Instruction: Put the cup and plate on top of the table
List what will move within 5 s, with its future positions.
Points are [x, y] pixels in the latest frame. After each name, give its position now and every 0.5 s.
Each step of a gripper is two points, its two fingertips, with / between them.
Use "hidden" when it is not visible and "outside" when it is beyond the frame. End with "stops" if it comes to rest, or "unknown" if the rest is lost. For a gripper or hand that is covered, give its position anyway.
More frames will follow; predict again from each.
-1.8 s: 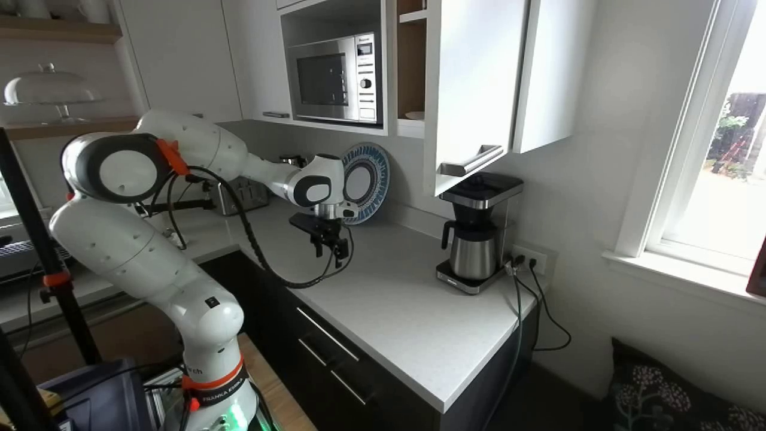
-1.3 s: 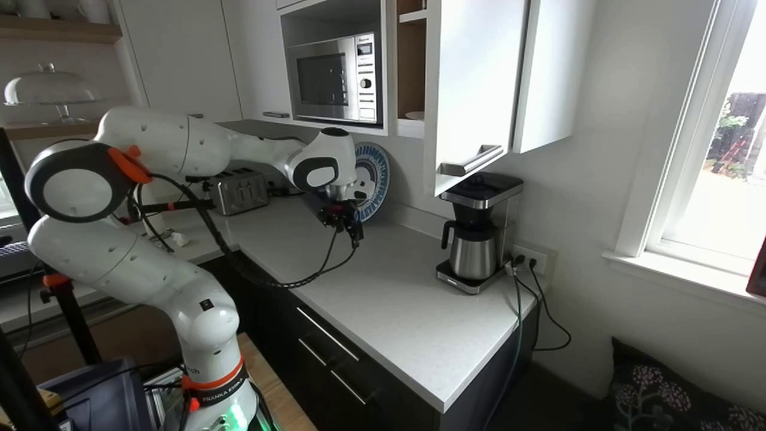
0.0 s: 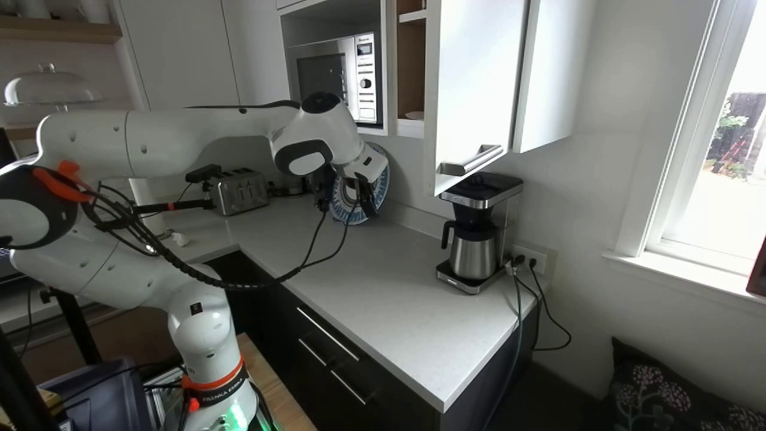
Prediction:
gripper: [377, 218]/[372, 193] [384, 202]/[379, 176] [388, 180]/[383, 152] [398, 165]/[393, 136] [413, 143]/[408, 112] [424, 133]/[421, 100] [434, 137]/[434, 105] [443, 136]/[444, 113] [447, 128]/[447, 121] [446, 134]/[447, 109] [443, 129]/[444, 114]

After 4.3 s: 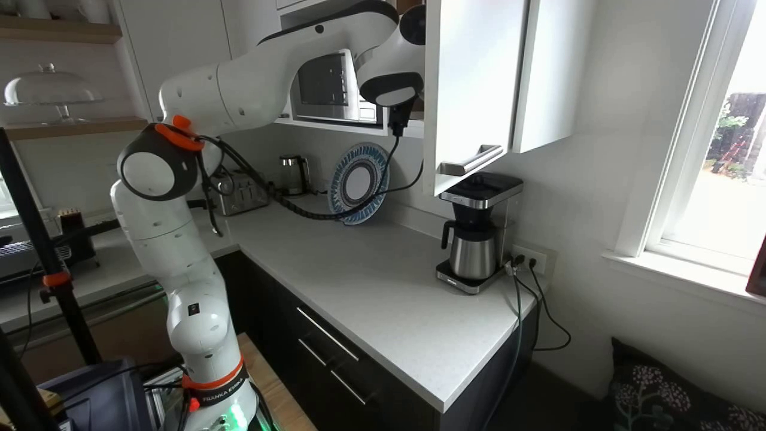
gripper: [447, 131]/[448, 114] [443, 133]/[445, 109] [444, 124]/[444, 120] [446, 124]/[446, 124] [446, 120]/[446, 119] [446, 119]/[446, 119] [445, 120]/[445, 120] [439, 122]/[439, 122] [432, 120]/[432, 120] [425, 120]/[425, 120] [418, 121]/[418, 121]

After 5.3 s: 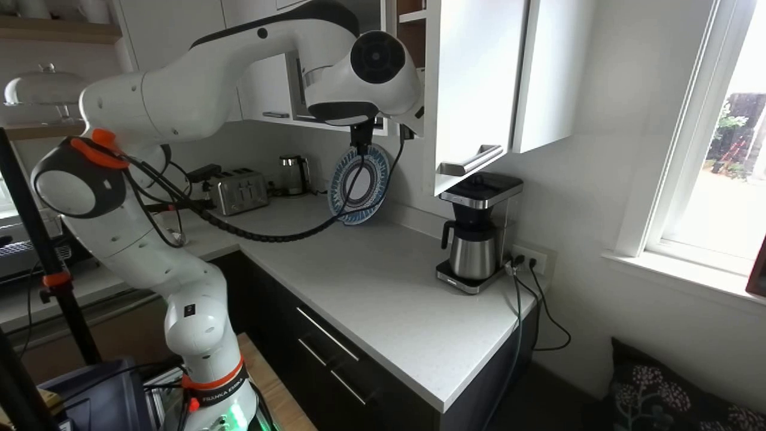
white plate: hidden [400, 116] [393, 120] [384, 123] [376, 129] [372, 137] [368, 146] [366, 161] [363, 175] [363, 188] [363, 199]
patterned paper cup: [419, 90] [410, 91] [401, 95] [392, 98] [384, 104] [378, 113] [373, 123] [370, 139] [367, 154] [366, 166] [365, 177]
gripper: [412, 122]/[412, 122] [404, 124]/[403, 124] [395, 129]/[395, 129] [386, 133]/[386, 133] [379, 139]/[379, 139] [374, 147]/[374, 147] [372, 158]/[372, 157] [369, 173]/[369, 173] [368, 187]/[368, 187] [364, 198]/[364, 198] [364, 210]/[364, 209]

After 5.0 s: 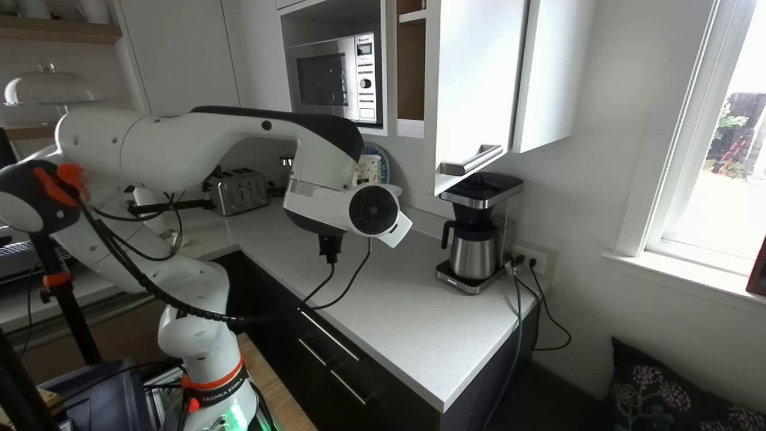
white plate: [363, 199] [364, 201] [365, 204] hidden hidden [355, 243] [354, 255] [353, 268] [357, 276] [360, 285] [362, 292]
patterned paper cup: [365, 177] [368, 180] [369, 182] hidden hidden hidden hidden [360, 252] [364, 261] [368, 269] [369, 277]
gripper: [364, 210]/[364, 209] [365, 212]/[365, 212] [366, 216]/[366, 215] [368, 231]/[368, 231] [366, 244]/[366, 244] [363, 256]/[363, 256] [362, 270]/[362, 269] [362, 283]/[362, 283] [362, 292]/[362, 292] [366, 302]/[366, 301] [369, 308]/[369, 308]

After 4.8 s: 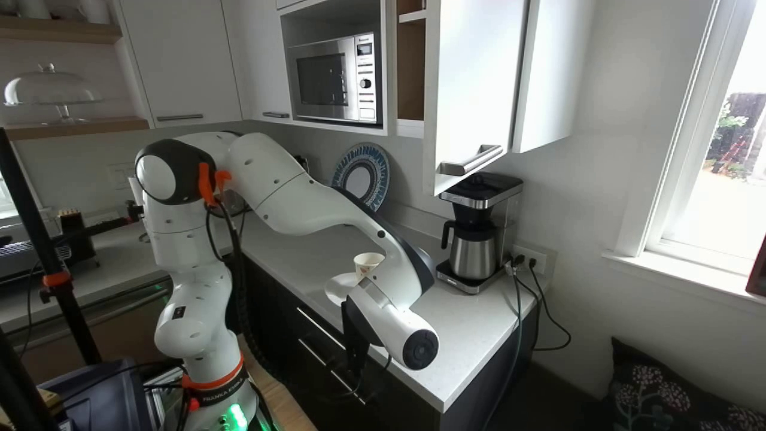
white plate: [363, 290] [361, 296] [361, 301] [363, 306] [365, 307] [366, 309] stops
patterned paper cup: [370, 274] [368, 280] [368, 286] [370, 290] [372, 292] [373, 294] [374, 296] [375, 298] [377, 298] hidden hidden
gripper: [369, 307]/[369, 306] [368, 312]/[368, 311] [368, 318]/[368, 317] [370, 322]/[370, 321] [372, 323]/[372, 323] [374, 325]/[374, 324] [376, 328]/[375, 322] [383, 331]/[379, 308] [386, 334]/[381, 303] [390, 337]/[384, 305] [395, 332]/[387, 299]

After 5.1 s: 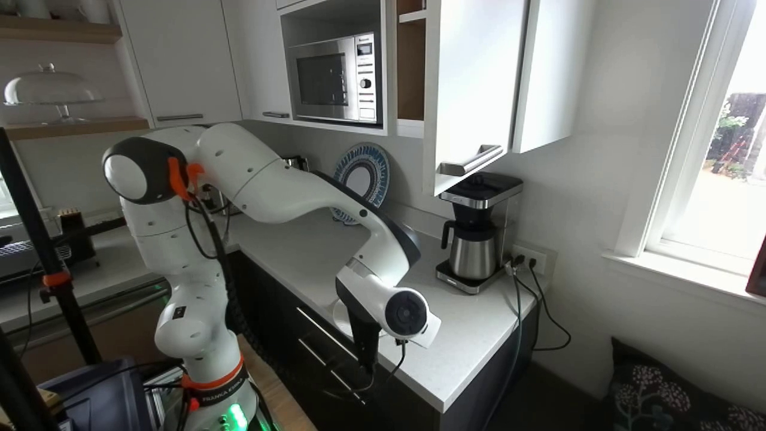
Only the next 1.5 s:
gripper: [395, 331]/[387, 298] [383, 311]/[375, 280] [369, 289]/[360, 263] [357, 263]/[343, 247]

